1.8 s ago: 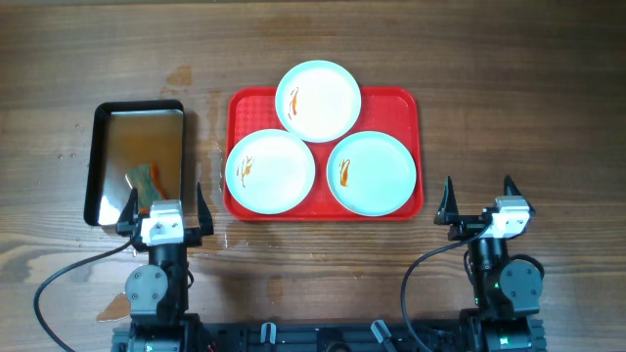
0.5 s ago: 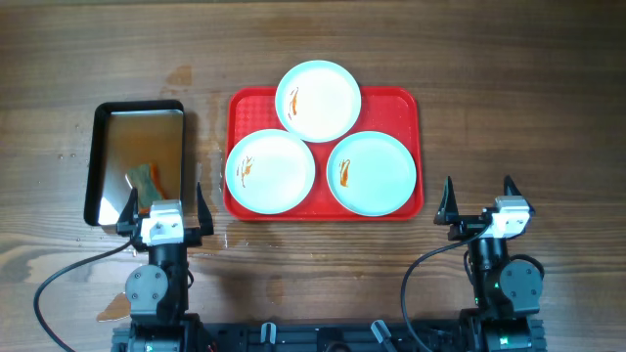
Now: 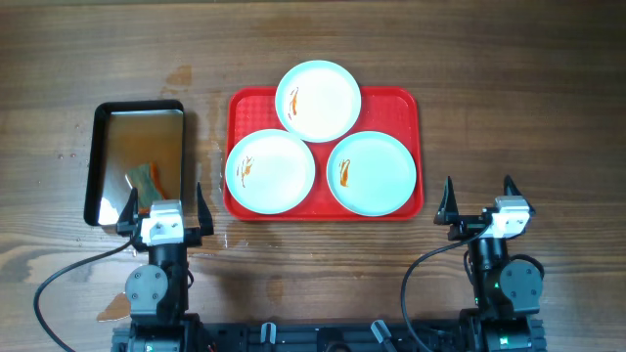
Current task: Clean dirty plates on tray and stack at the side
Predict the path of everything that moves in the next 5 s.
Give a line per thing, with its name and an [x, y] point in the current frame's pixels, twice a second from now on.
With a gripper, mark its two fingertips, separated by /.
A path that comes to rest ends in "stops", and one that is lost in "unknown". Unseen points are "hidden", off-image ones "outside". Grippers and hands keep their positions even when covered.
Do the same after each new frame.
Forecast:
robot's left gripper: [137, 189]/[194, 184] [137, 189]/[194, 184] [137, 189]/[194, 184] [137, 189]/[194, 184] [137, 189]/[194, 184] [137, 189]/[194, 184] [137, 189]/[194, 184] [137, 189]/[194, 184] [199, 179]/[255, 216] [152, 145]/[210, 147] [118, 157]/[157, 126]

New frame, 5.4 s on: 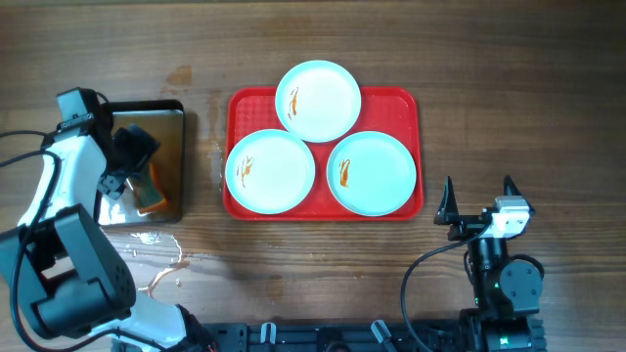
orange and green sponge: [147, 188] [147, 188] [148, 187] [149, 186] hidden [132, 116] [138, 116] [130, 121] [129, 130] [116, 147] [125, 135]
robot's left gripper: [124, 181]/[152, 148] [132, 185]/[156, 158] [138, 193]/[158, 172] [143, 175]/[143, 175] [110, 107]/[110, 107] [119, 114]/[119, 114] [134, 105]/[134, 105] [133, 121]/[133, 120] [131, 121]/[130, 120] [113, 148]/[113, 148] [117, 134]/[117, 134]

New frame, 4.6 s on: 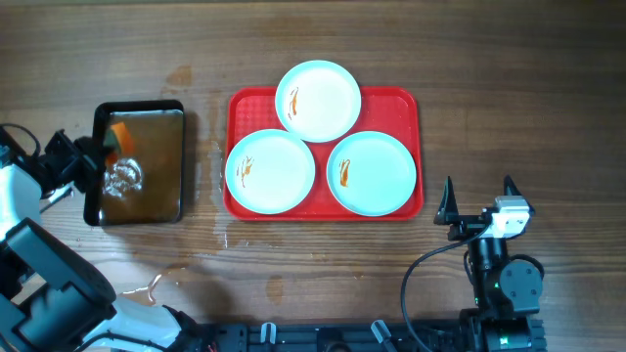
orange and green sponge: [117, 143] [127, 133] [117, 124] [116, 114] [114, 103] [99, 85] [111, 107] [112, 107] [112, 102] [148, 113] [220, 106]
robot's left gripper: [115, 143]/[115, 143] [125, 132]/[125, 132] [116, 119]/[116, 119] [107, 120]/[107, 120] [105, 85]/[105, 85] [119, 93]/[119, 93] [129, 124]/[129, 123] [74, 73]/[74, 73] [72, 55]/[72, 55] [131, 95]/[131, 95] [260, 103]/[260, 103]

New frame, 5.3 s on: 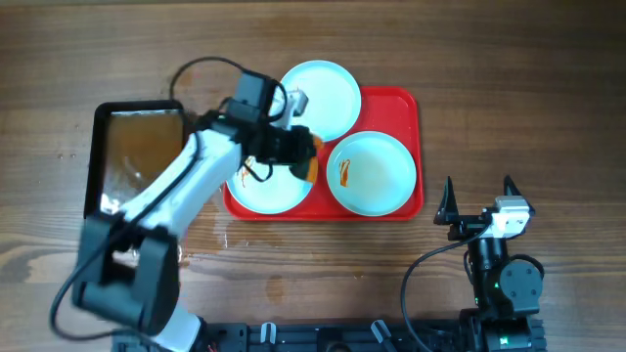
orange and green sponge: [307, 158] [282, 164] stops
robot's left gripper: [313, 150]/[313, 150] [282, 156]/[296, 155] [235, 99]/[284, 92] [177, 134]/[227, 114] [181, 141]/[230, 120] [187, 145]/[235, 124] [187, 148]/[236, 127] [187, 148]/[236, 127] [187, 148]/[236, 127] [189, 149]/[237, 128] [245, 177]/[268, 169]
robot's right gripper: [449, 178]/[504, 177] [449, 178]/[504, 177] [449, 178]/[504, 177] [437, 183]/[480, 165] [441, 161]/[477, 146] [346, 105]/[386, 106] [312, 135]/[337, 134] [306, 146]/[319, 142] [308, 157]/[322, 153] [313, 155]/[315, 155] [313, 154]/[314, 154]

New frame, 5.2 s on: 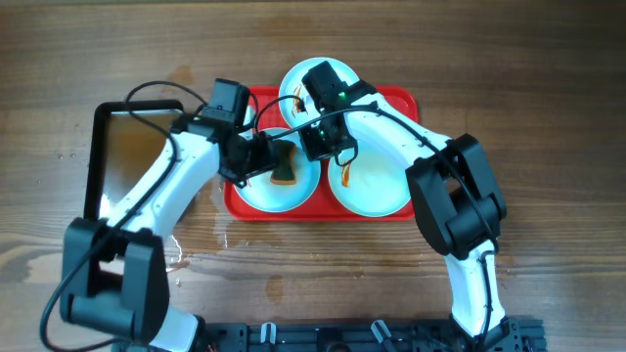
orange and green sponge: [284, 162] [284, 162] [284, 162] [260, 167] [256, 165] [260, 162] [252, 167] [269, 176] [256, 171] [263, 165] [258, 171]
robot's left gripper: [257, 169]/[280, 161] [274, 158]/[297, 153] [274, 157]/[288, 154] [274, 161]/[274, 161] [248, 153]/[248, 153] [275, 158]/[275, 158] [231, 159]/[232, 159] [269, 163]/[270, 163] [245, 168]/[245, 168] [246, 150]/[246, 150] [275, 165]/[275, 165]

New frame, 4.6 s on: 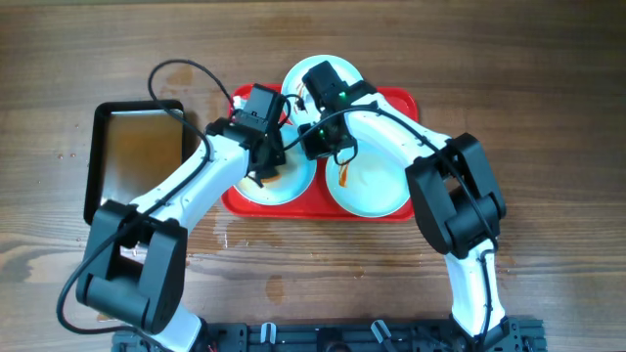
orange and green sponge: [266, 164] [256, 173] hidden [168, 161] [153, 164] [149, 164] [149, 164] [172, 154] [211, 153] [254, 154] [261, 164]
pale blue plate with thin sauce streaks: [273, 163] [273, 163] [272, 163] [264, 166] [265, 121] [254, 80] [282, 70] [289, 114] [287, 137] [282, 154] [271, 169]
robot's left gripper: [265, 153]/[265, 153] [263, 165]/[263, 165] [227, 140]/[227, 140] [166, 147]/[166, 147] [139, 151]/[139, 151] [139, 151]/[139, 151] [139, 152]/[139, 152] [156, 147]/[156, 147] [214, 134]/[214, 134] [252, 146]/[252, 146] [262, 156]/[262, 156]
robot's right gripper: [311, 153]/[313, 152] [311, 153]/[313, 153] [310, 154]/[314, 153] [304, 159]/[305, 159] [310, 97]/[311, 97] [289, 65]/[289, 65] [303, 66]/[304, 66] [346, 97]/[347, 97] [325, 141]/[326, 141] [322, 152]/[322, 152] [312, 159]/[313, 159]

